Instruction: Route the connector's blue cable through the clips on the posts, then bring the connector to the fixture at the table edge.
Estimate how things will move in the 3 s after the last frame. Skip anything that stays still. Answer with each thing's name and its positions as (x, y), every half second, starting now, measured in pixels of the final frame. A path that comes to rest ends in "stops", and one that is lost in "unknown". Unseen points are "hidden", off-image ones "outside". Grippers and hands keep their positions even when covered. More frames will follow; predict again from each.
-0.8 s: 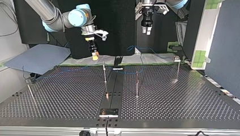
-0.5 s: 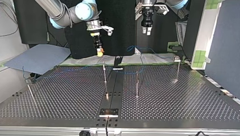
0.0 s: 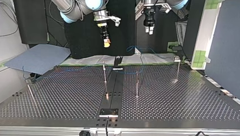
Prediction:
robot's right gripper: (107, 44) (112, 36) stops

